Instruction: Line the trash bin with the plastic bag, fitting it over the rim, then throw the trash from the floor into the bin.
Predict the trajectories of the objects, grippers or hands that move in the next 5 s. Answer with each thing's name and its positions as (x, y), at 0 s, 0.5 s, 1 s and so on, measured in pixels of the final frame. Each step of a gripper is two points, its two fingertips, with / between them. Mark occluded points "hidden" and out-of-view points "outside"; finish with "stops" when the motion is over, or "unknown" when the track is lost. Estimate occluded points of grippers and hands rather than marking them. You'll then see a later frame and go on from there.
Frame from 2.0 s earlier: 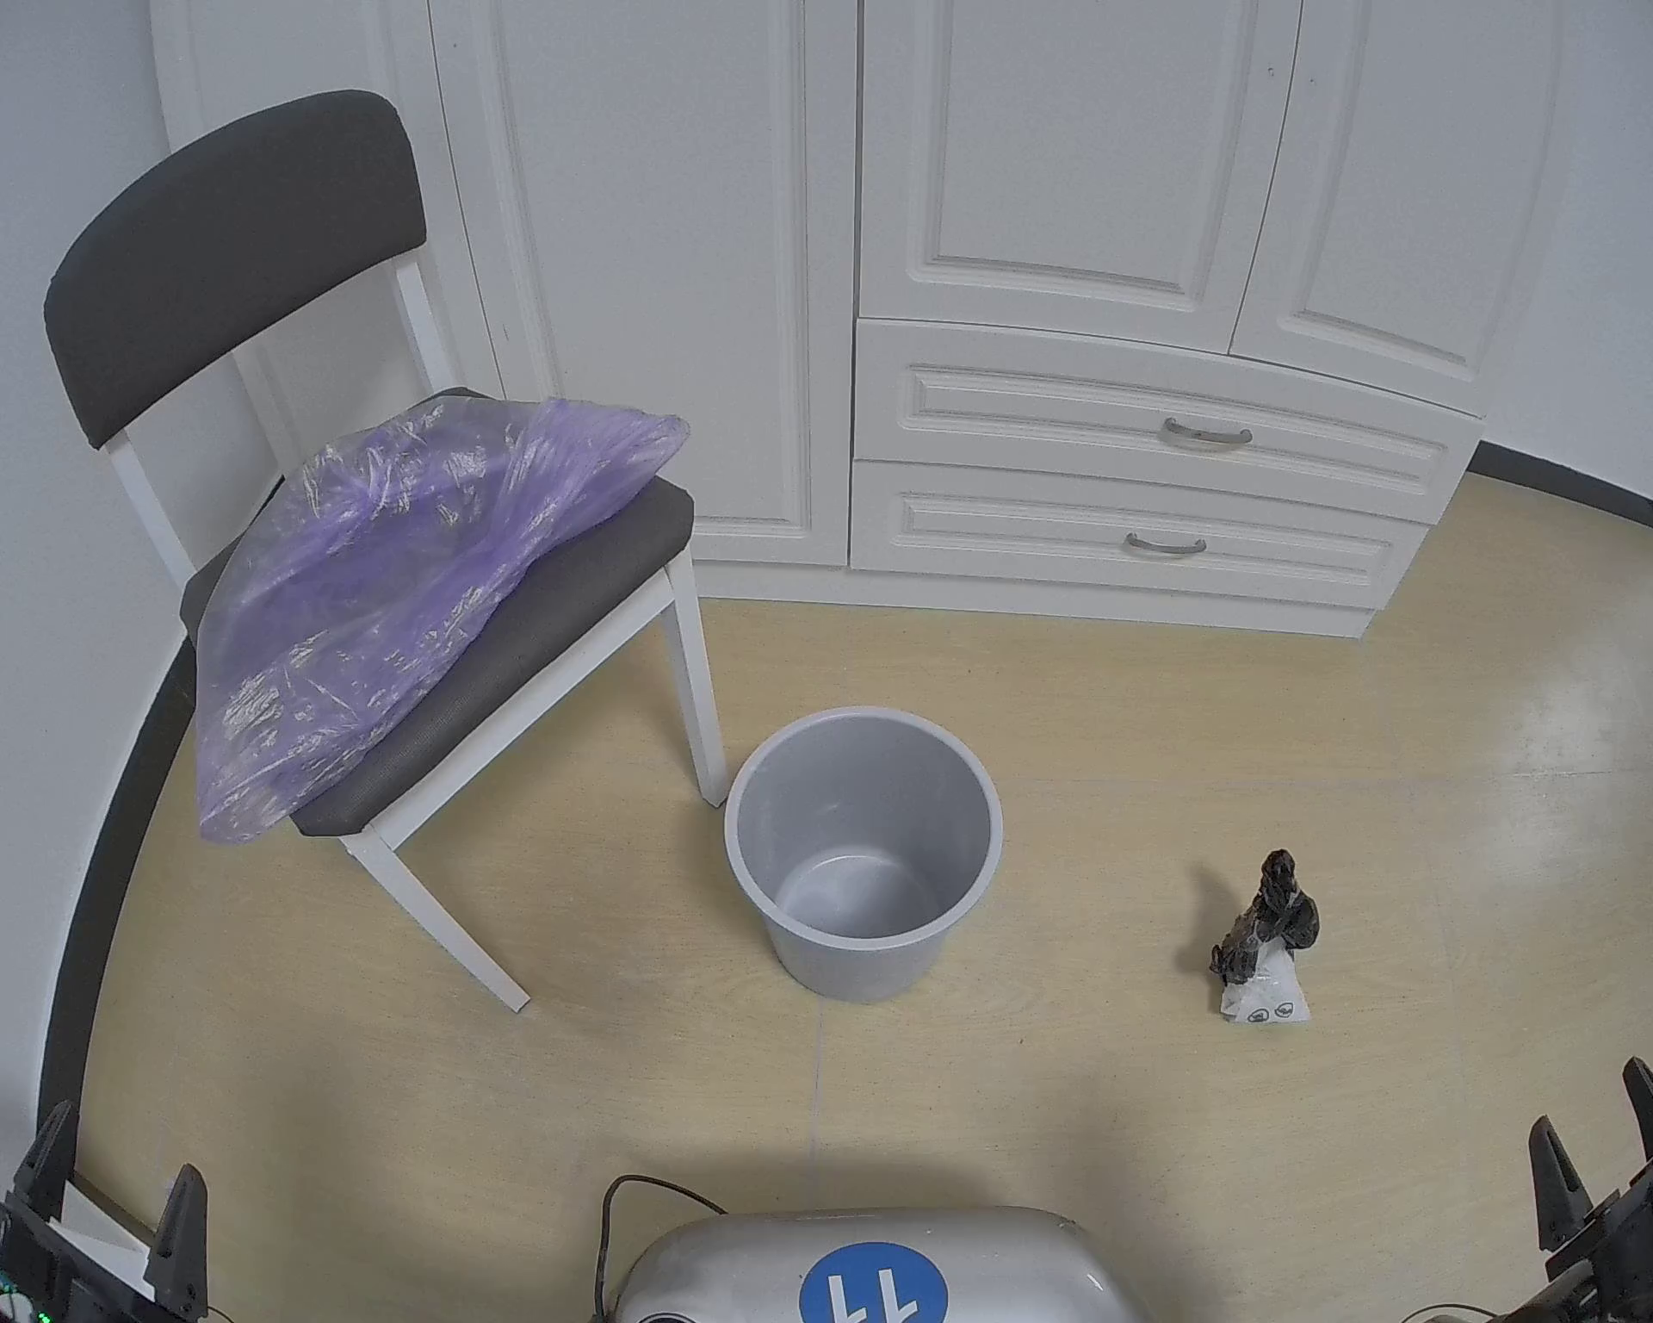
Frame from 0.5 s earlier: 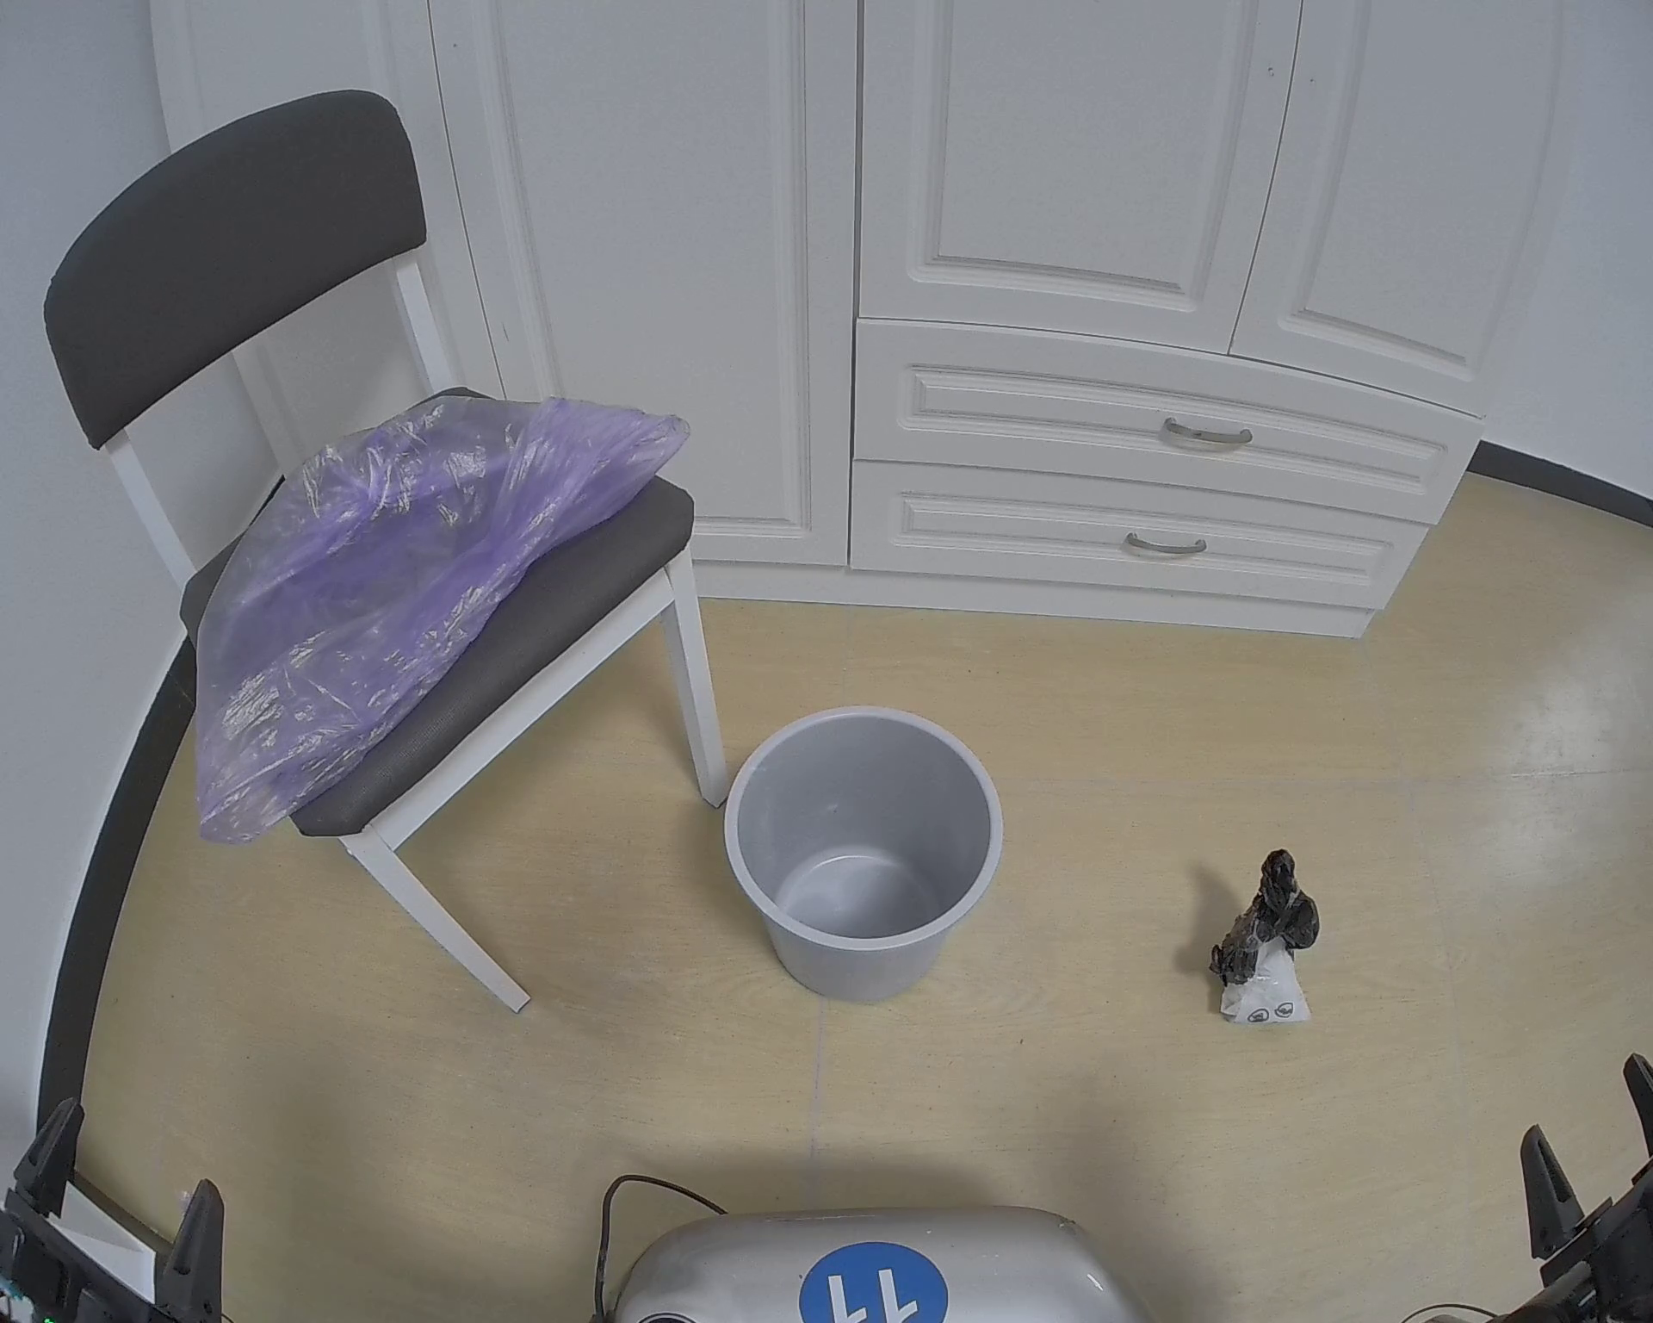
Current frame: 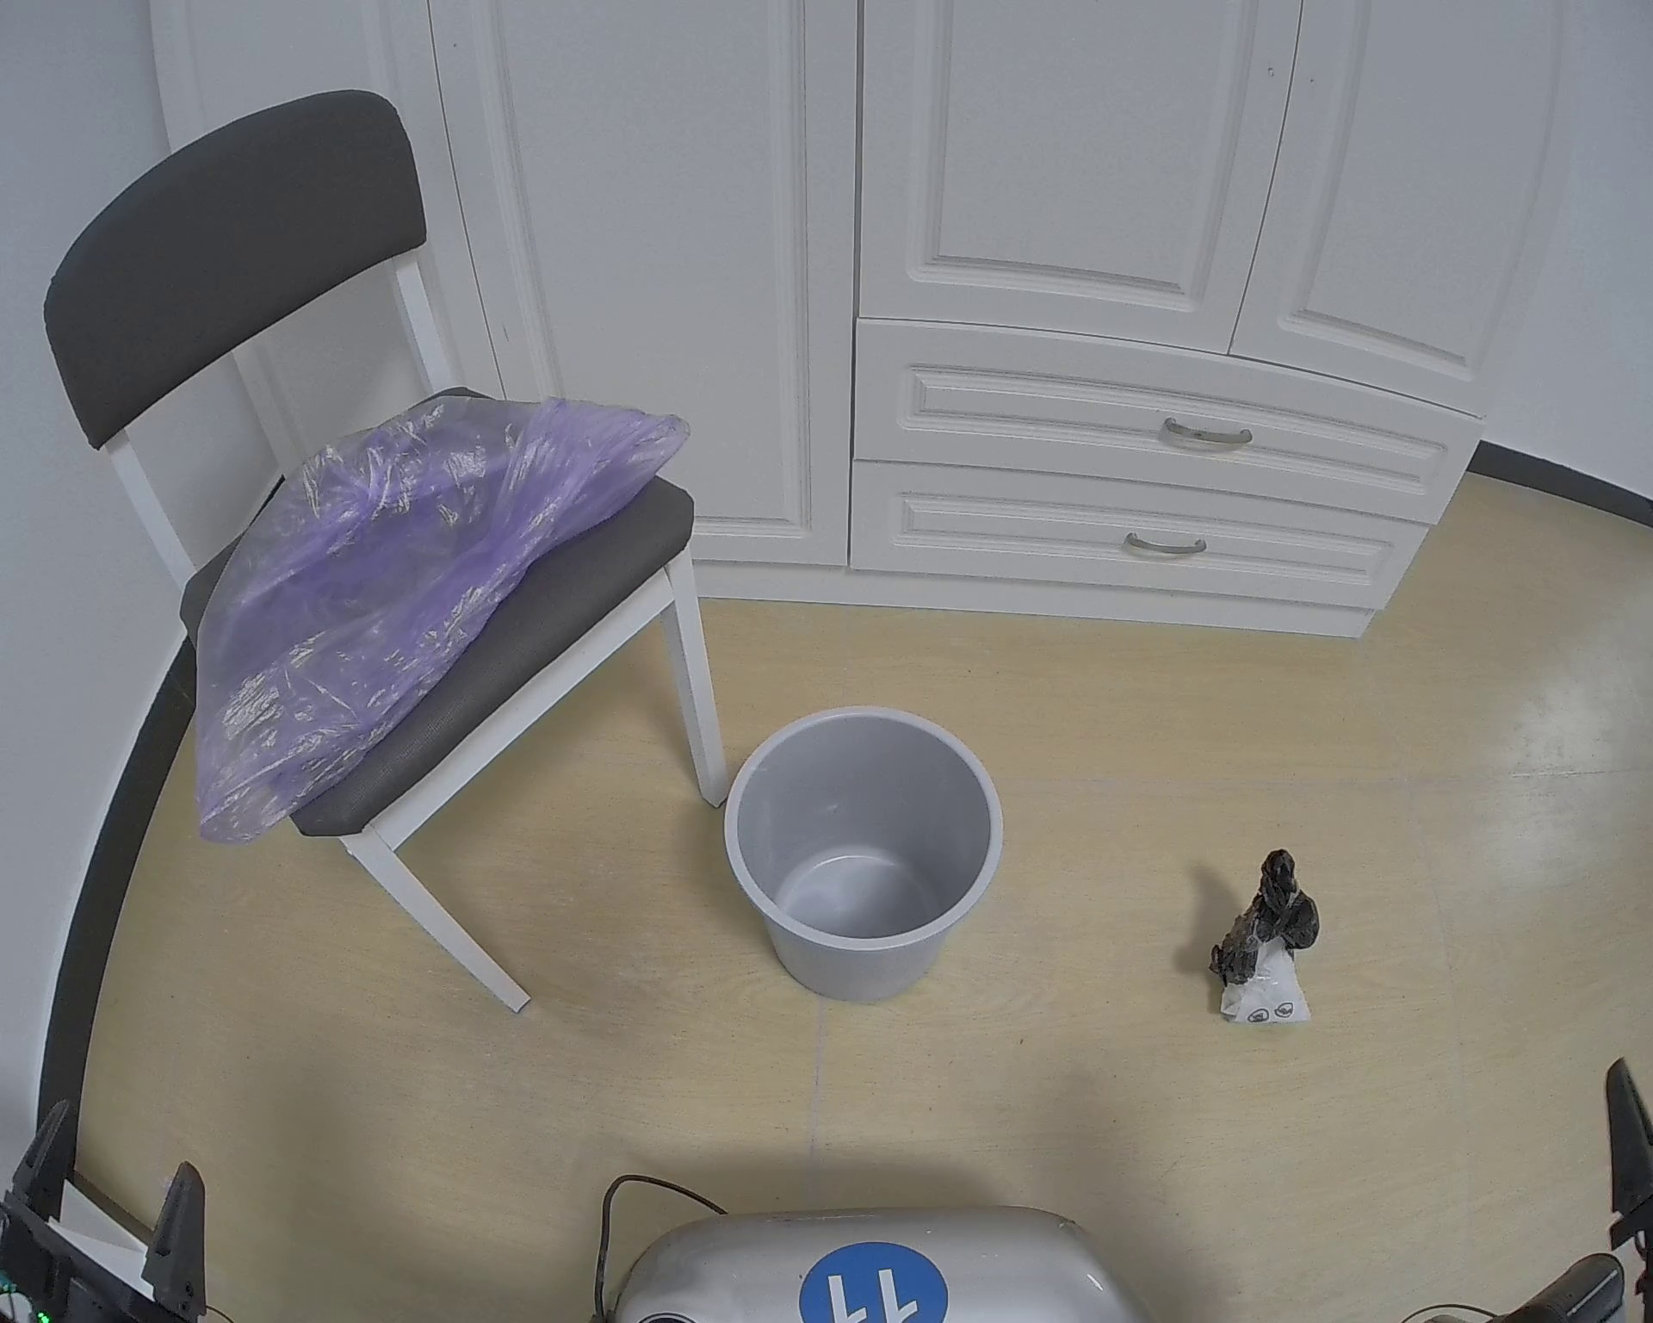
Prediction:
robot's left gripper: (73, 1109)/(188, 1166) outside/(111, 1103) (39, 896)/(170, 978) (61, 766)/(190, 824) (60, 814)/(187, 876) (126, 827)/(248, 886) (147, 770)/(269, 808) (129, 743)/(246, 763) (94, 679)/(207, 671) (119, 705)/(230, 713) (118, 722)/(221, 749)
robot's right gripper: (1616, 1065)/outside (1573, 1101)/outside (1566, 918)/outside (1543, 709)/(1624, 676) (1487, 720)/(1576, 684) (1408, 703)/(1512, 680) (1371, 709)/(1479, 686) (1358, 700)/(1468, 682) (1370, 669)/(1479, 656) (1366, 675)/(1475, 660) (1353, 691)/(1463, 672)

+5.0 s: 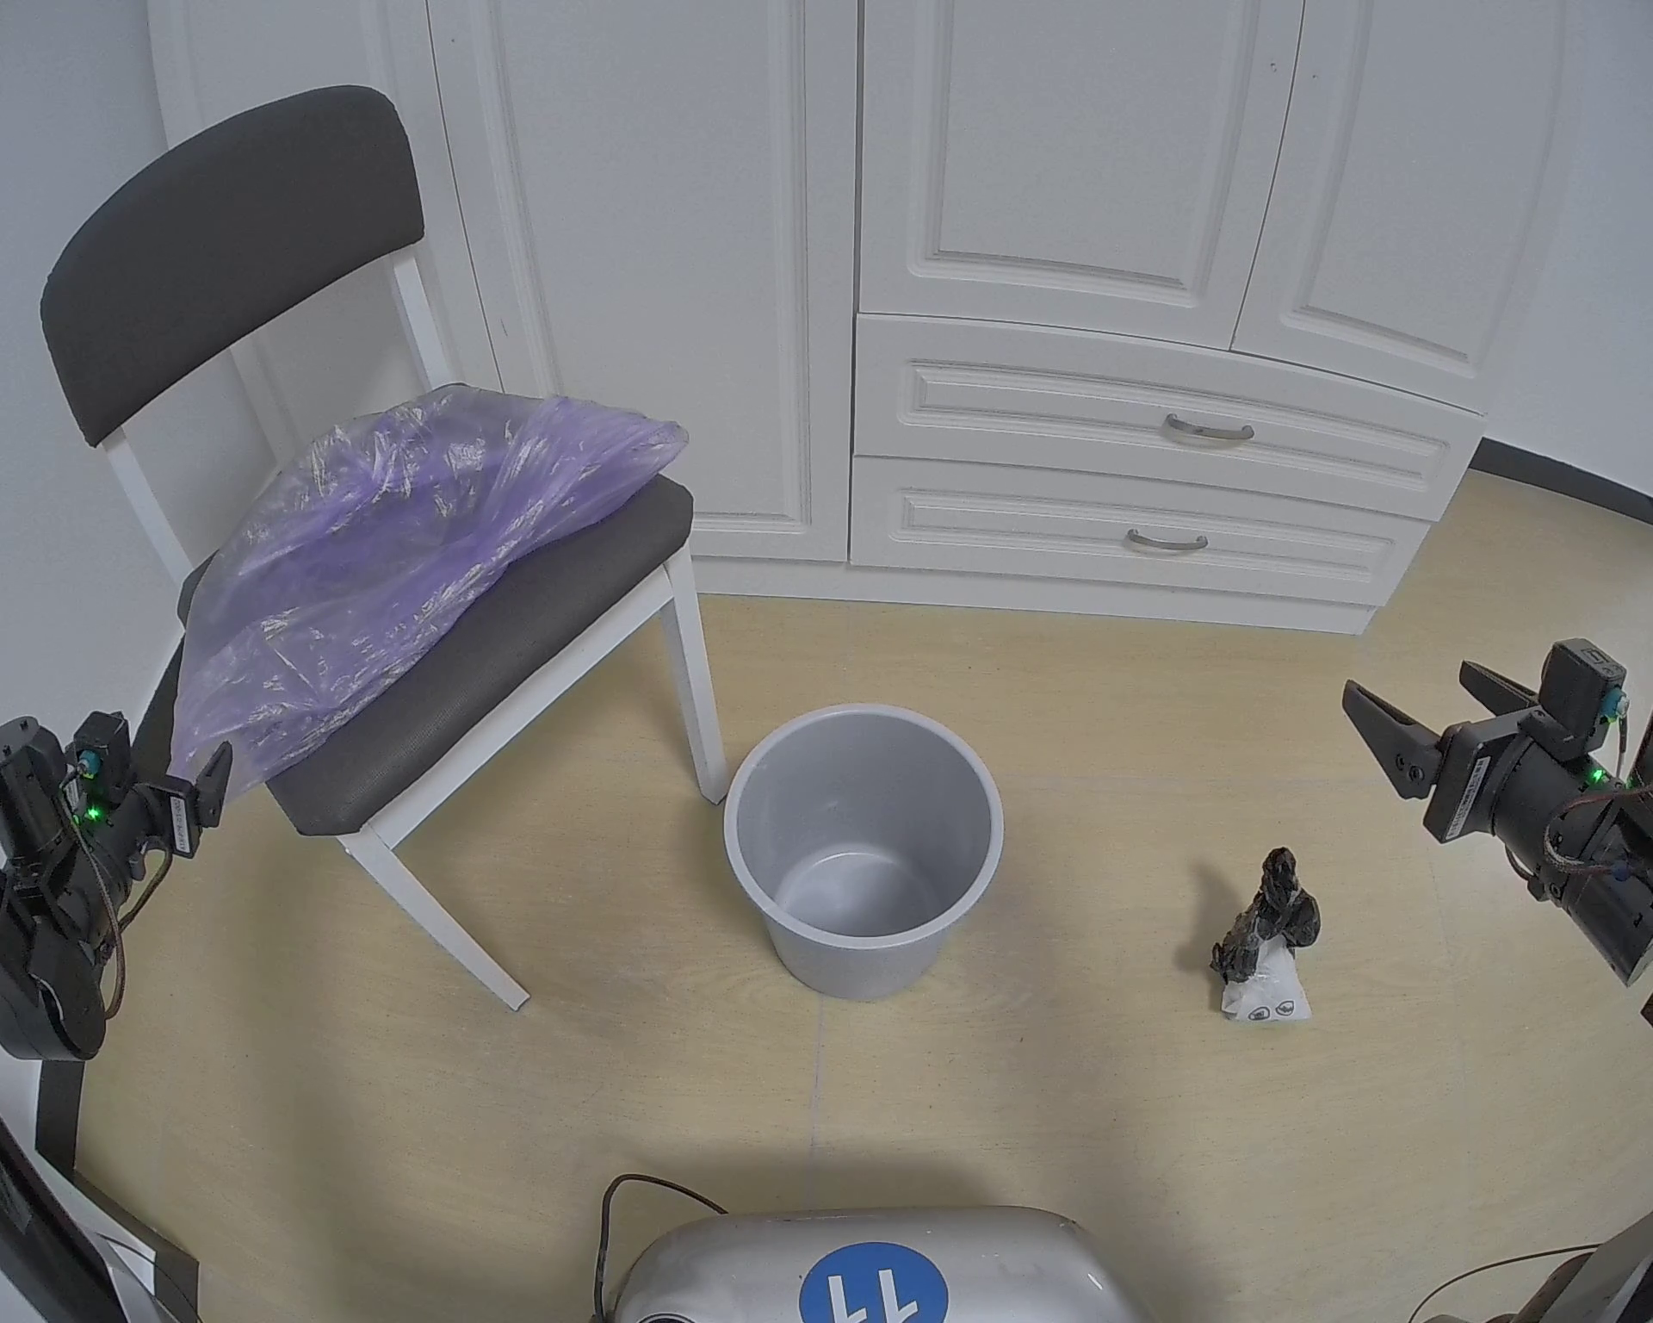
purple plastic bag: (393, 550) (390, 545) (391, 544) (392, 543) (393, 543) (395, 544) (408, 553) (462, 537) (496, 545) (489, 609) (482, 672)
robot's left gripper: (118, 722)/(221, 749) (108, 702)/(203, 710) (137, 702)/(232, 705) (144, 706)/(237, 707) (144, 700)/(235, 697) (183, 702)/(200, 702) (216, 690)/(222, 690) (336, 611)/(343, 612) (352, 529)/(360, 529) (346, 497)/(355, 498) (340, 499)/(350, 502)
robot's right gripper: (1353, 691)/(1463, 672) (1344, 694)/(1455, 672) (1345, 692)/(1456, 670) (1347, 687)/(1458, 666) (1347, 687)/(1458, 666) (1348, 689)/(1459, 668) (1364, 712)/(1481, 678) (1365, 651)/(1488, 609) (1225, 659)/(1357, 644) (1116, 728)/(1262, 695) (1049, 794)/(1201, 750)

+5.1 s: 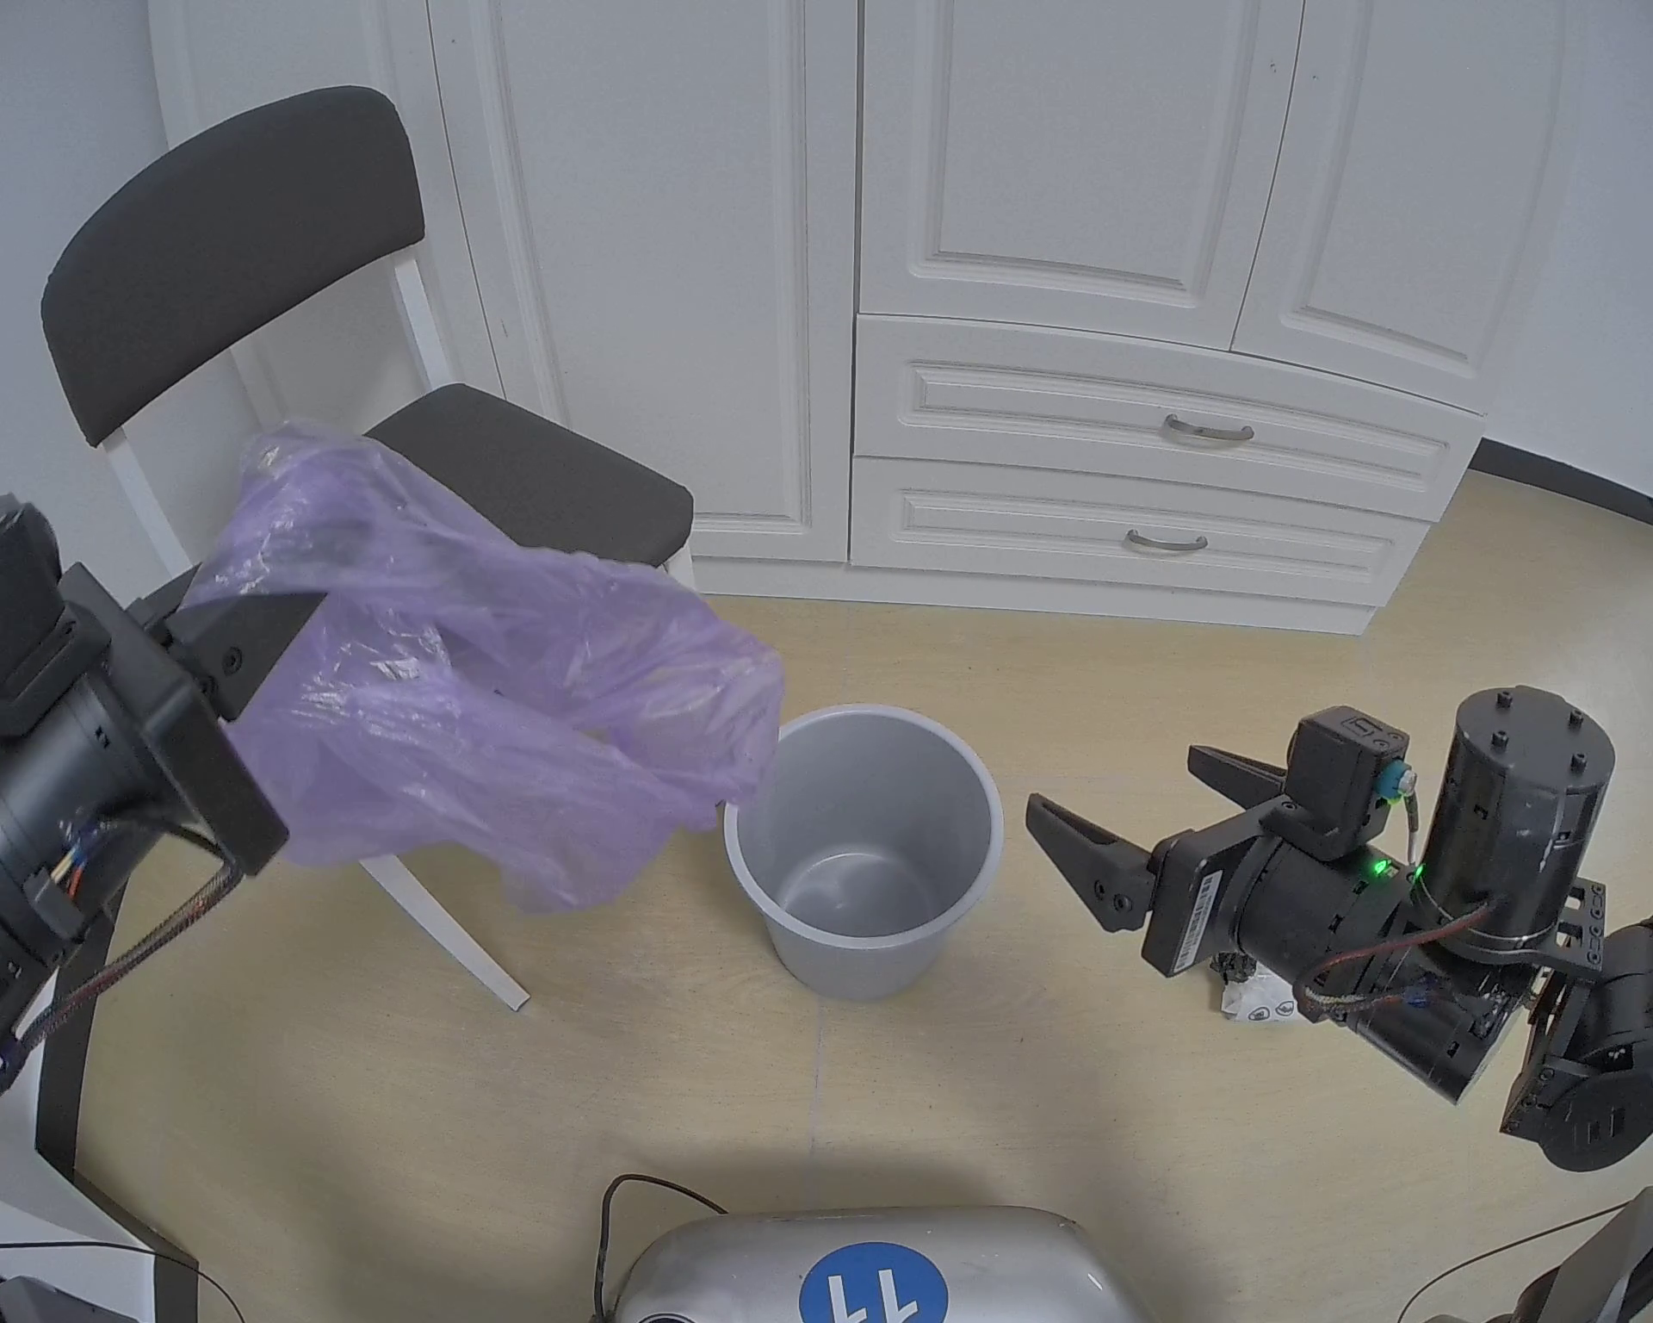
purple plastic bag: (480, 685) (482, 823) (488, 858) (489, 804) (522, 773) (510, 804) (495, 824) (467, 798) (455, 775) (442, 752) (429, 731)
robot's left gripper: (351, 510)/(360, 513) (350, 545)/(359, 551) (350, 539)/(359, 544) (335, 448)/(341, 453) (326, 501)/(332, 507) (330, 510)/(335, 517) (329, 440)/(334, 444) (259, 346)/(259, 348) (163, 284)/(159, 283) (144, 263)/(141, 262) (168, 235)/(168, 232)
robot's right gripper: (1039, 805)/(1192, 758) (954, 921)/(1110, 861) (860, 1083)/(1006, 1003) (825, 1143)/(966, 1061) (925, 1048)/(1067, 956) (958, 987)/(1093, 914) (900, 1060)/(1026, 992) (841, 1025)/(955, 969) (830, 1074)/(938, 1012) (821, 1058)/(936, 998) (777, 1024)/(906, 974)

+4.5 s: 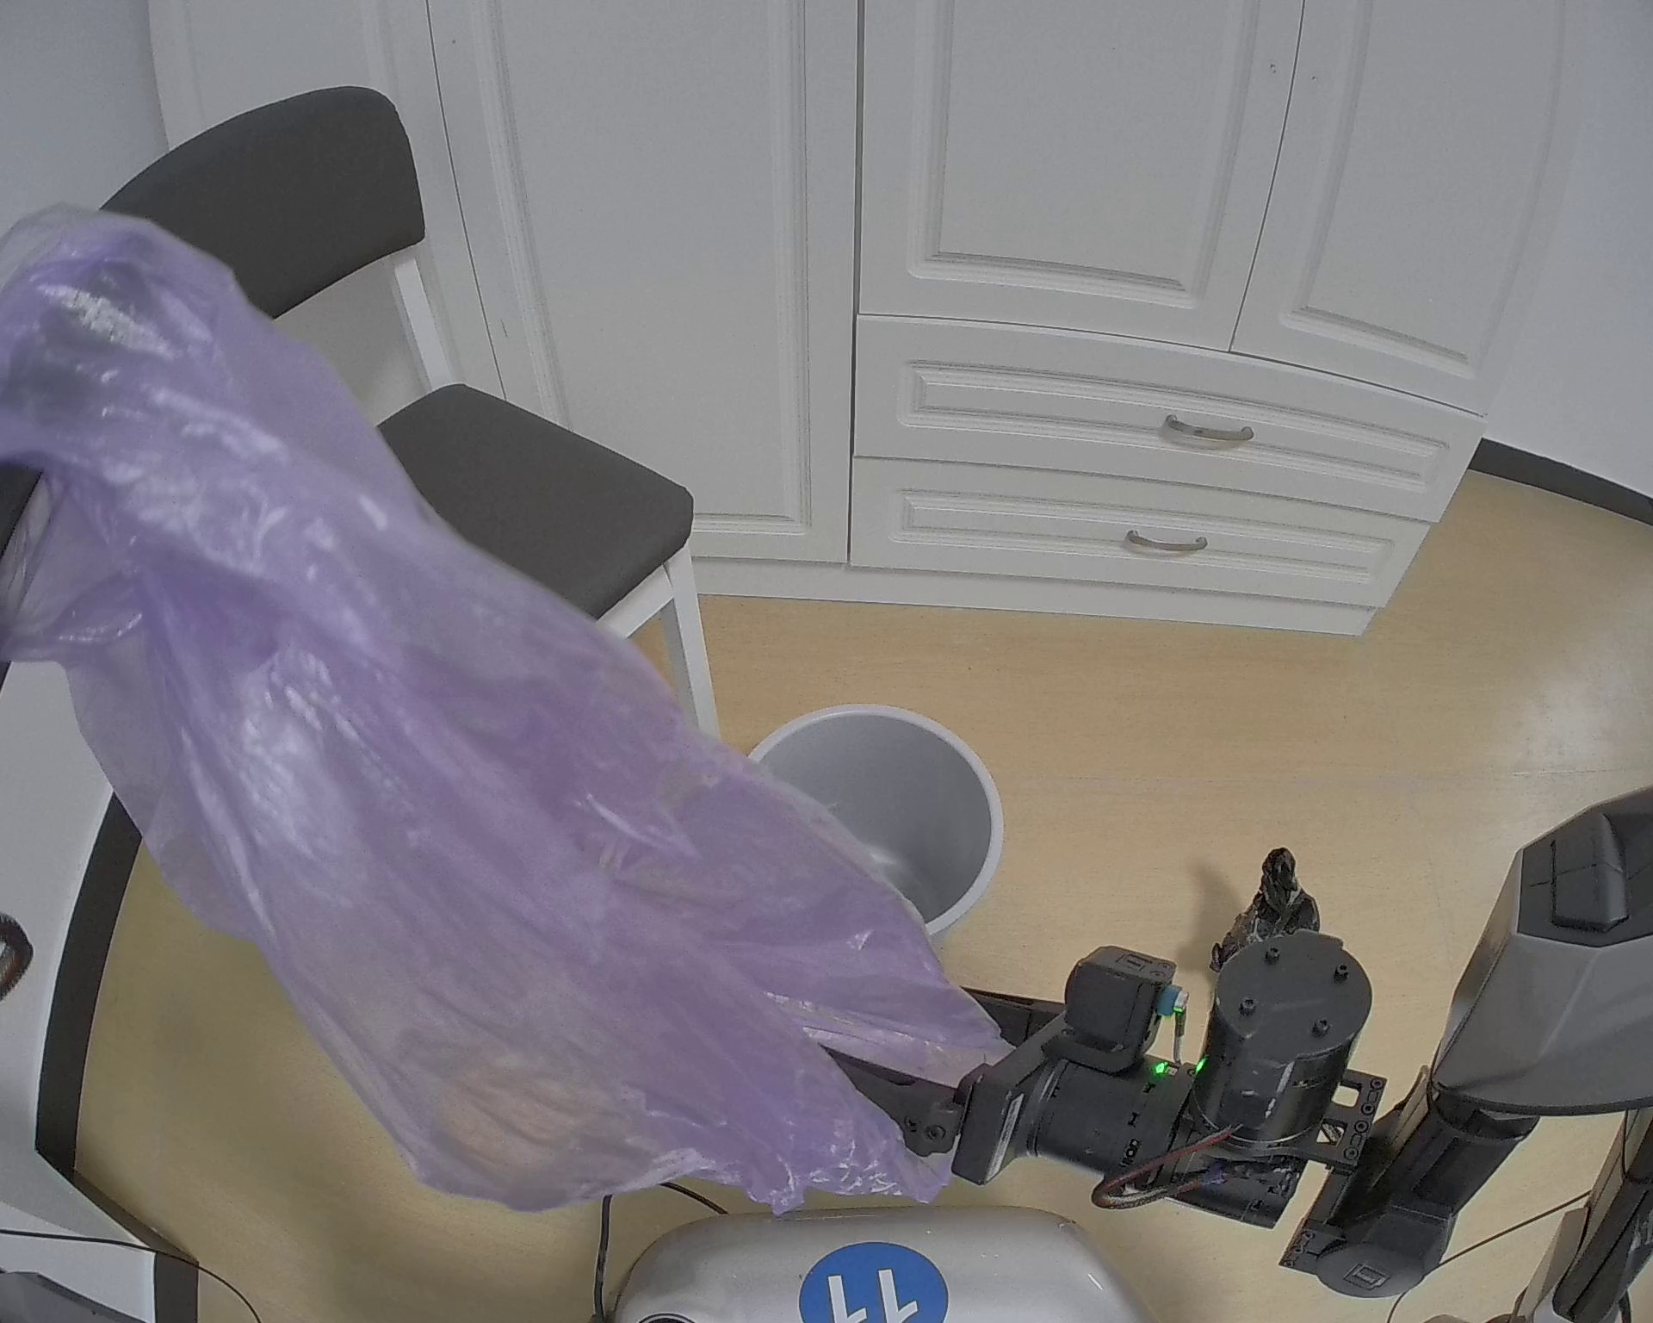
purple plastic bag: (442, 752) (429, 731) (416, 711) (410, 711) (405, 711) (402, 711) (399, 714) (411, 716) (518, 730) (727, 743) (893, 703)
robot's left gripper: (144, 263)/(141, 262) (168, 235)/(168, 232) (168, 218)/(169, 214) (173, 225)/(174, 221) (185, 235)/(187, 232) (186, 234)/(188, 231) (185, 233)/(186, 230) (214, 288)/(217, 287) (290, 415)/(296, 418) (503, 596)/(514, 603) (501, 660)/(511, 664)
robot's right gripper: (821, 1058)/(936, 998) (777, 1024)/(906, 974) (760, 1071)/(888, 1015) (751, 1078)/(879, 1026) (727, 1088)/(855, 1039) (697, 1068)/(827, 1035) (689, 1066)/(808, 1038) (759, 1038)/(766, 1036) (890, 847)/(897, 845) (1077, 626)/(1083, 627) (1220, 500)/(1226, 501)

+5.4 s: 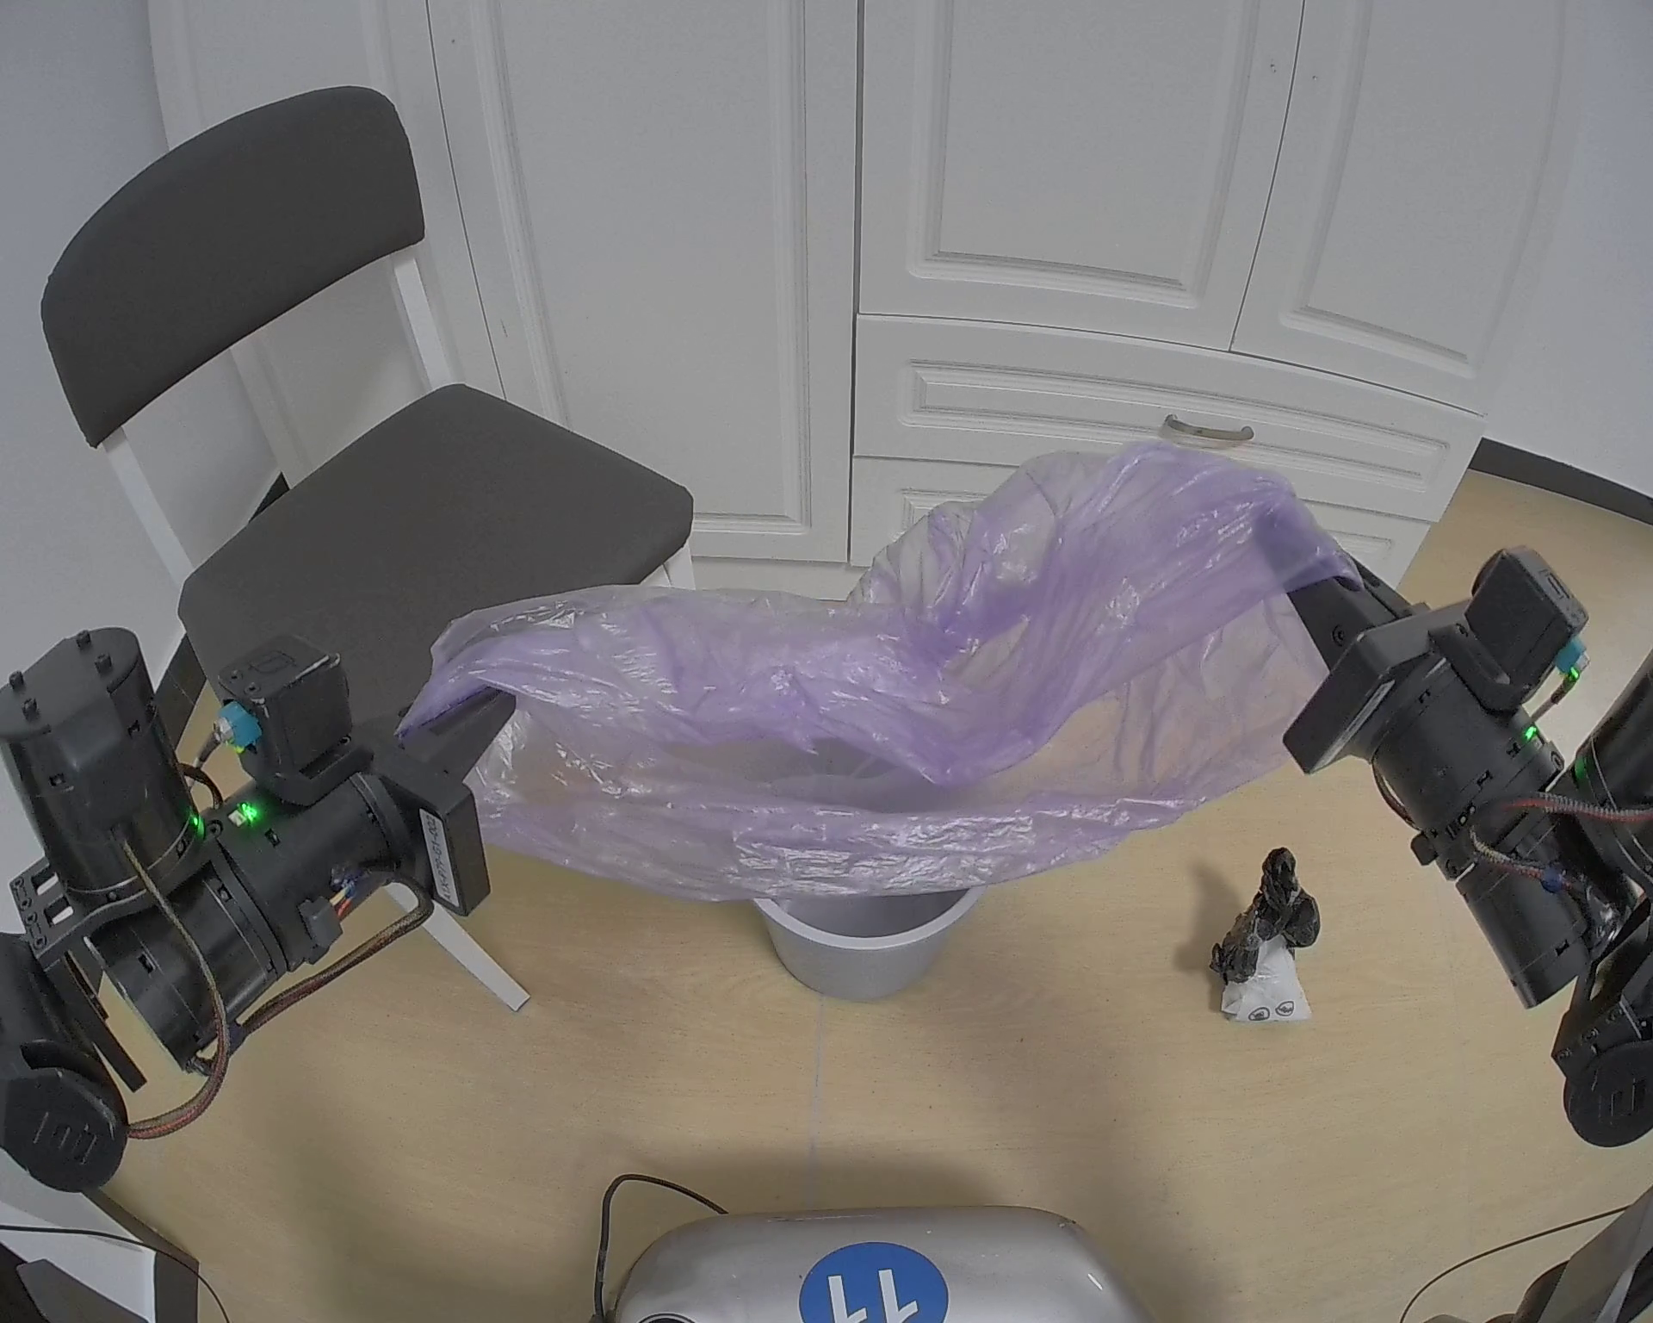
purple plastic bag: (920, 695) (874, 792) (861, 787) (863, 777) (867, 773) (872, 773) (889, 808) (923, 820) (928, 827) (912, 835) (898, 843)
robot's left gripper: (497, 687)/(506, 691) (461, 690)/(470, 693) (458, 691)/(466, 694) (451, 679)/(459, 681) (442, 688)/(450, 690) (438, 695)/(445, 697) (465, 707)/(473, 710) (567, 635)/(576, 637) (735, 645)/(744, 646) (821, 668)/(830, 669) (841, 683)/(851, 683)
robot's right gripper: (1265, 525)/(1272, 524) (1274, 730)/(1282, 726) (1290, 781)/(1299, 776) (1295, 765)/(1303, 761) (1313, 766)/(1321, 763) (1333, 778)/(1341, 774) (1323, 779)/(1331, 775) (1268, 778)/(1276, 774) (1169, 758)/(1177, 755) (1064, 802)/(1072, 799) (1024, 800)/(1033, 797)

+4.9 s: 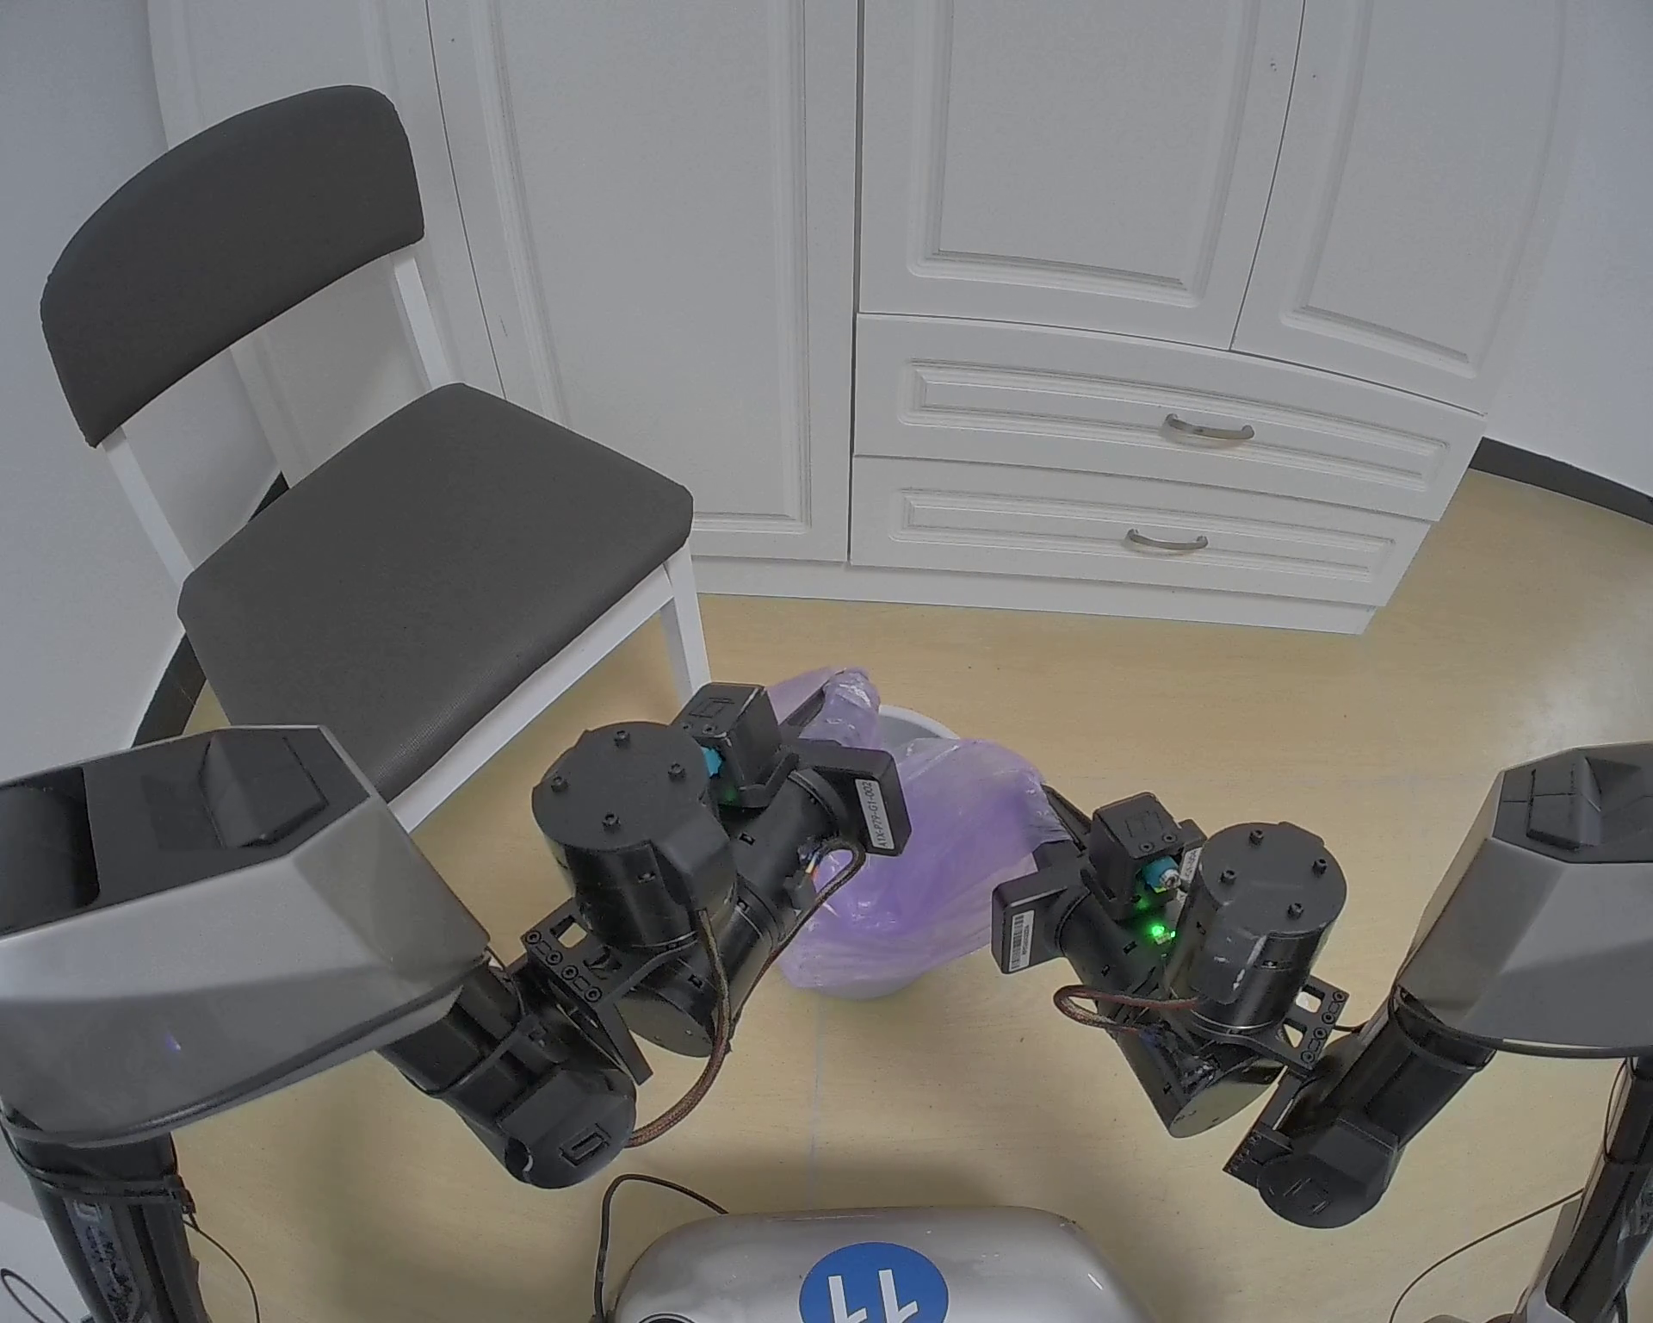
purple plastic bag: (899, 842) (896, 845) (901, 855) (886, 858) (878, 858) (878, 849) (884, 847) (884, 889) (890, 914) (889, 897) (886, 871)
robot's left gripper: (847, 682)/(856, 683) (836, 691)/(844, 690) (833, 715)/(840, 714) (800, 755)/(806, 754) (759, 771)/(765, 770) (696, 751)/(702, 751) (630, 771)/(636, 771) (611, 831)/(618, 832) (605, 862)/(611, 864) (628, 842)/(635, 843) (642, 789)/(648, 789)
robot's right gripper: (1028, 798)/(1036, 795) (1031, 793)/(1039, 791) (1013, 779)/(1020, 778) (963, 784)/(970, 784) (994, 781)/(999, 782) (1054, 767)/(1059, 768) (1119, 813)/(1125, 813) (1148, 901)/(1153, 899) (1166, 930)/(1171, 927) (1152, 907)/(1157, 905) (1125, 822)/(1131, 821)

